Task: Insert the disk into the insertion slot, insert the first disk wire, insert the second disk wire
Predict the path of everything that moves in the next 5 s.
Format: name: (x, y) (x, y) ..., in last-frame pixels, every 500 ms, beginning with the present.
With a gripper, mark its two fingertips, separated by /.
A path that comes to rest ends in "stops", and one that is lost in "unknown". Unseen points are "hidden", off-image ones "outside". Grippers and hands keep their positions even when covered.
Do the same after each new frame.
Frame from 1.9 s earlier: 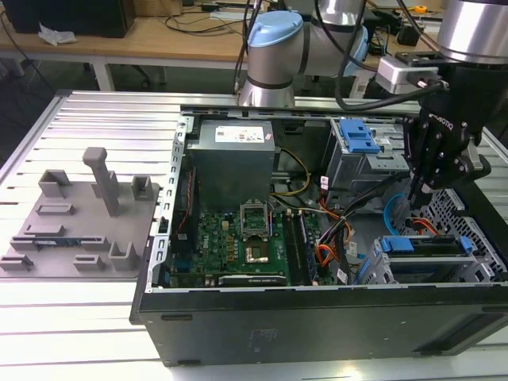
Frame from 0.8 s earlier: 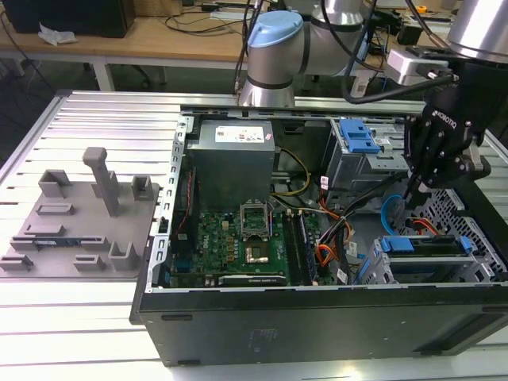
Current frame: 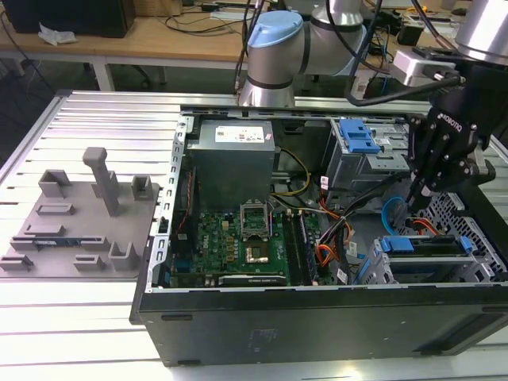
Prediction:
gripper: (416, 204)/(418, 207) (422, 211)/(425, 214) (424, 212)/(427, 216) (427, 217)/(430, 221) (432, 224)/(434, 227) stops

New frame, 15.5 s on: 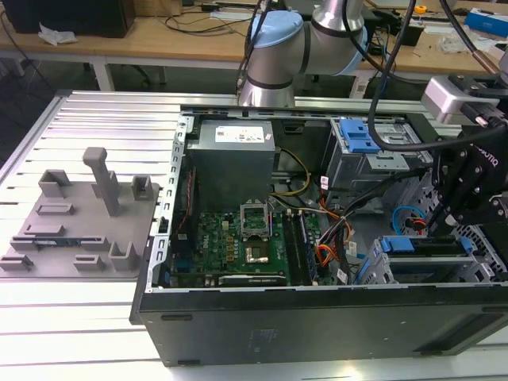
gripper: (437, 226)/(439, 231) (435, 224)/(438, 228) (432, 223)/(435, 227) (432, 223)/(434, 227) (433, 226)/(436, 230) (434, 226)/(437, 230) (434, 228)/(436, 232) (433, 230)/(435, 234) (432, 231)/(434, 235) (432, 234)/(435, 238) (430, 236)/(433, 241)

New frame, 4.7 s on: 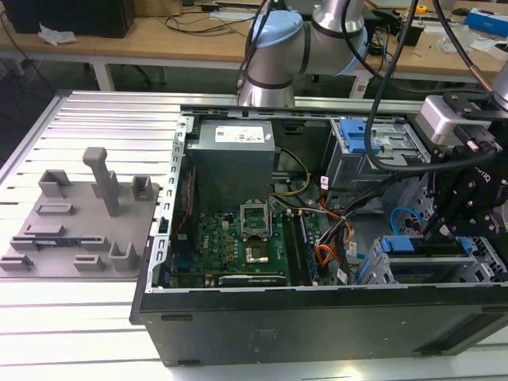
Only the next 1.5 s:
gripper: (431, 236)/(434, 240) (429, 234)/(434, 244) (430, 225)/(440, 243) (441, 214)/(450, 229)

